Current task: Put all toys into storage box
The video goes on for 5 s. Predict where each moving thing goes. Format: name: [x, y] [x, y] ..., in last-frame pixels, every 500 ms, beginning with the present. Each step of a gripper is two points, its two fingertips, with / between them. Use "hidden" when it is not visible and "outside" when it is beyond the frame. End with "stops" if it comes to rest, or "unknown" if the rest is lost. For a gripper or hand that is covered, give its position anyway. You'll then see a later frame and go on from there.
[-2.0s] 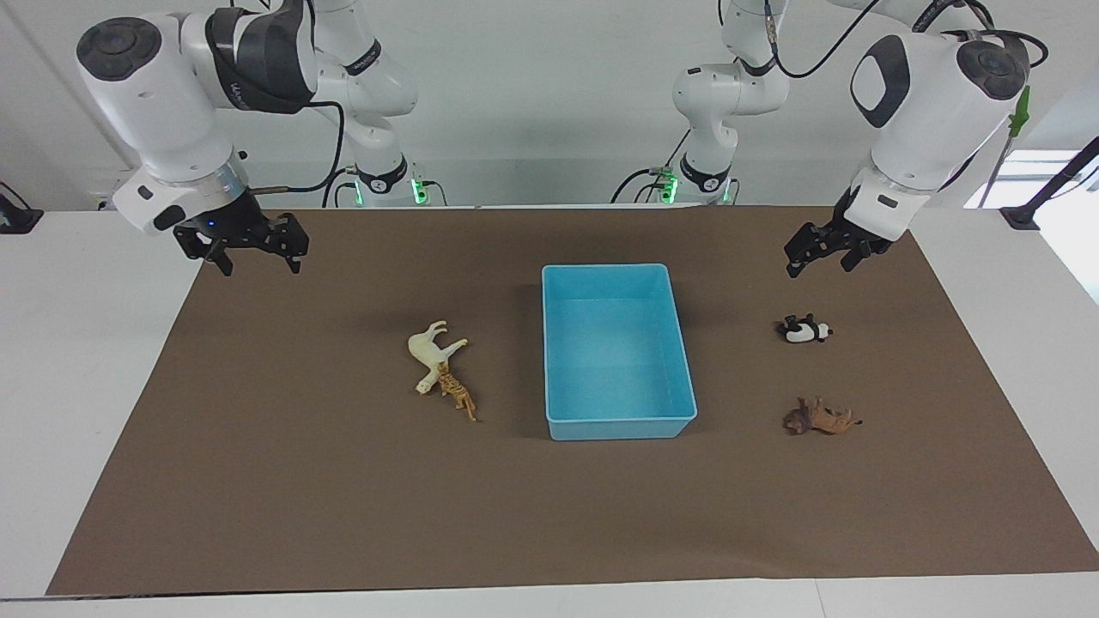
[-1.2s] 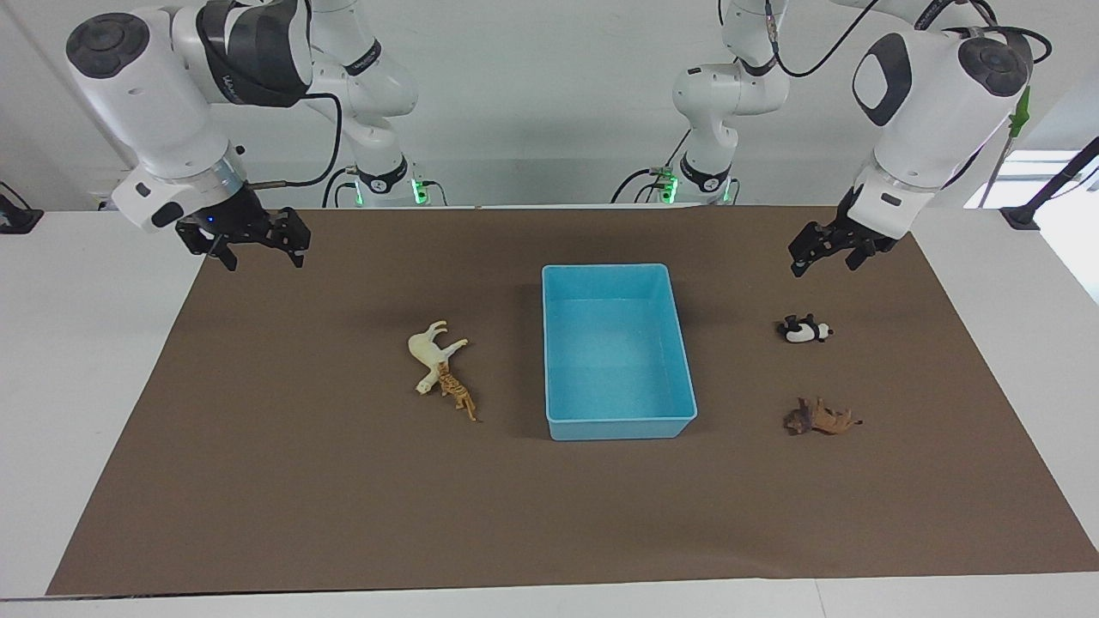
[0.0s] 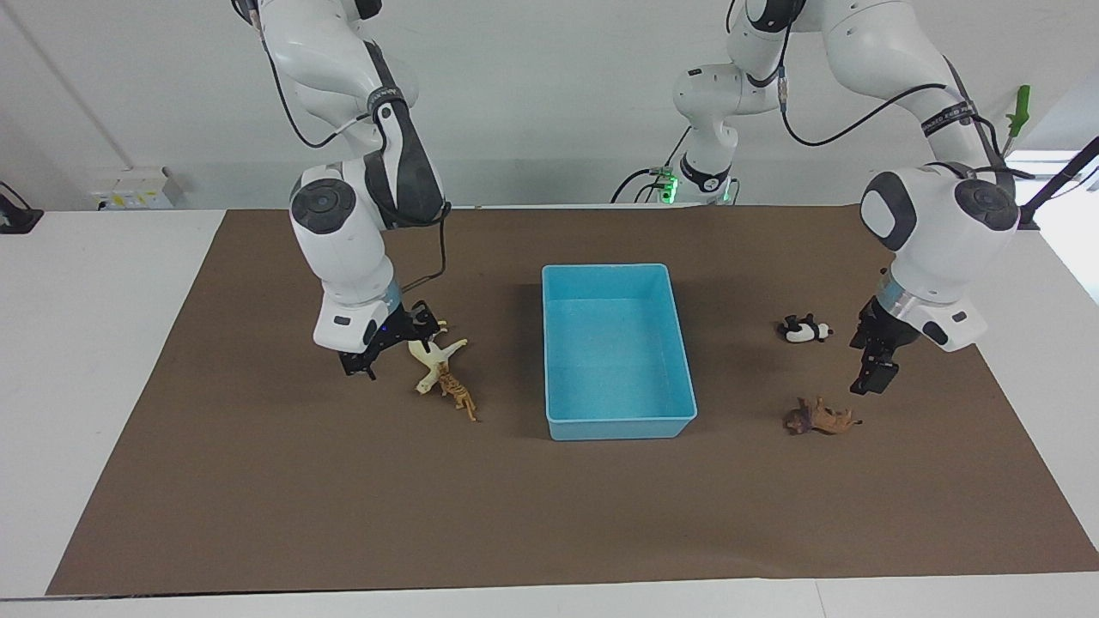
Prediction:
cream toy llama: [431, 354] [431, 354] [431, 354] [431, 354] [432, 353] [435, 351] [428, 343] [449, 328] [505, 314] [563, 305] [600, 351]
brown toy lion: [819, 419] [819, 419] [819, 419] [819, 419] [821, 417] [831, 405] [775, 374] [677, 348] [612, 346] [589, 345] [584, 334]
robot's left gripper: [855, 408]/[847, 365] [837, 432]/[822, 389] [829, 431]/[815, 390] [831, 434]/[816, 393] [824, 427]/[814, 401] [833, 423]/[827, 407] [777, 387]/[774, 369] [623, 344]/[630, 325] [670, 336]/[683, 295] [796, 333]/[799, 290] [842, 337]/[825, 298]
robot's right gripper: [382, 372]/[429, 346] [393, 355]/[436, 330] [400, 361]/[442, 337] [402, 358]/[441, 332] [411, 359]/[446, 335] [420, 355]/[439, 343] [406, 341]/[427, 329] [438, 320]/[464, 314] [469, 312]/[495, 307] [568, 303]/[593, 297] [579, 326]/[613, 316]

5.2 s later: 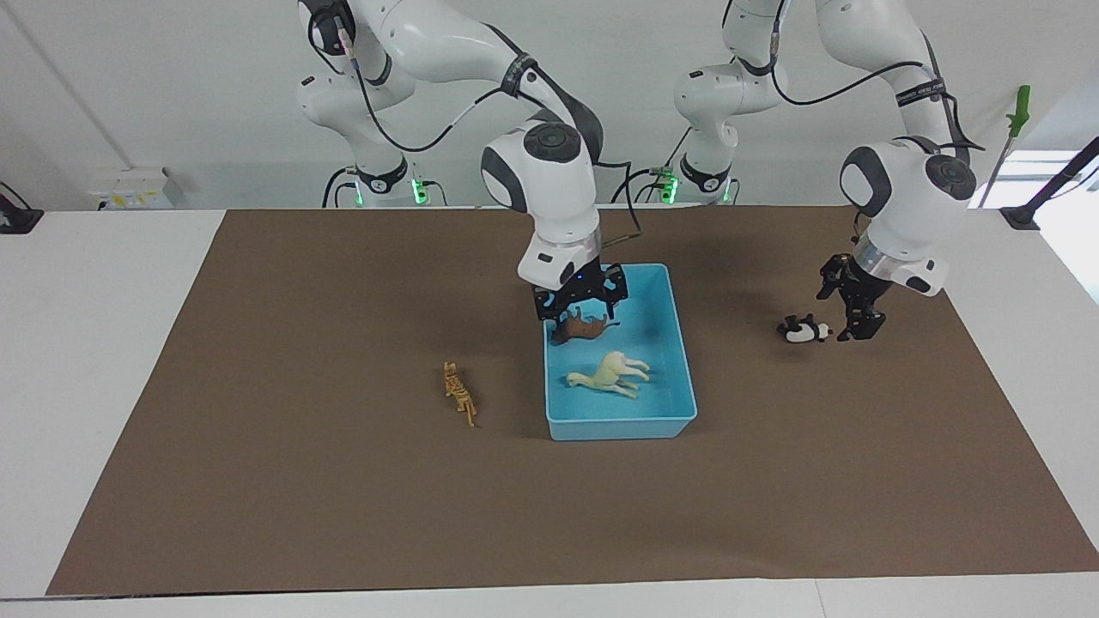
cream toy llama: [610, 374] [627, 374] [637, 374] stops
orange toy tiger: [459, 393] [459, 393] [459, 393] [459, 393] [461, 392] [494, 373] [570, 337] [591, 371] stops
black and white toy panda: [804, 330] [804, 330] [804, 330] [804, 330] [804, 330] [806, 327] [811, 319] [803, 318] [700, 311] [619, 323] [591, 338]
robot's left gripper: [844, 339]/[823, 301] [827, 344]/[804, 310] [824, 345]/[799, 313] [823, 346]/[797, 314] [817, 345]/[794, 317] [807, 339]/[800, 330] [813, 336]/[810, 333] [810, 340]/[809, 337] [696, 336]/[695, 331] [634, 343]/[632, 318] [656, 332]/[657, 297]
robot's right gripper: [553, 331]/[600, 319] [446, 368]/[495, 342] [444, 382]/[485, 352] [444, 393]/[481, 365] [451, 394]/[465, 384] [450, 377]/[462, 369] [567, 327]/[581, 321] [551, 354]/[588, 340] [366, 349]/[426, 334] [261, 254]/[325, 246] [268, 274]/[329, 269]

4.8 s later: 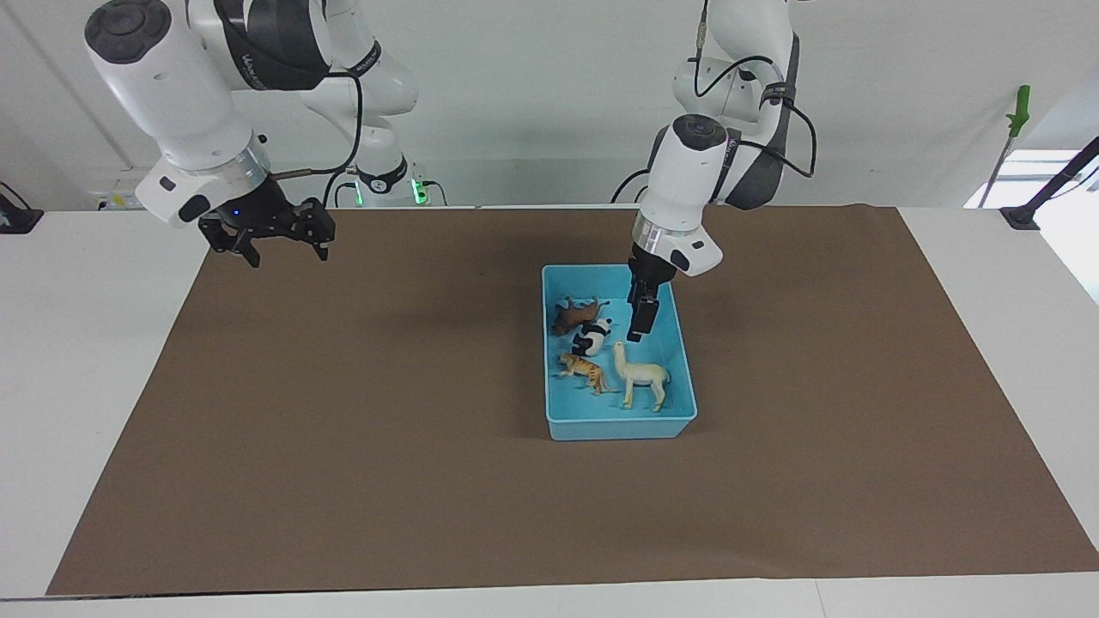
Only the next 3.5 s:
robot's left gripper: [637, 340]/[636, 305] [702, 317]/[708, 282] [784, 287]/[811, 260] [818, 270]/[862, 255] [814, 260]/[864, 253] [808, 262]/[859, 256] stops
robot's right gripper: [262, 269]/[324, 263] [251, 270]/[312, 266] [237, 270]/[300, 267] stops

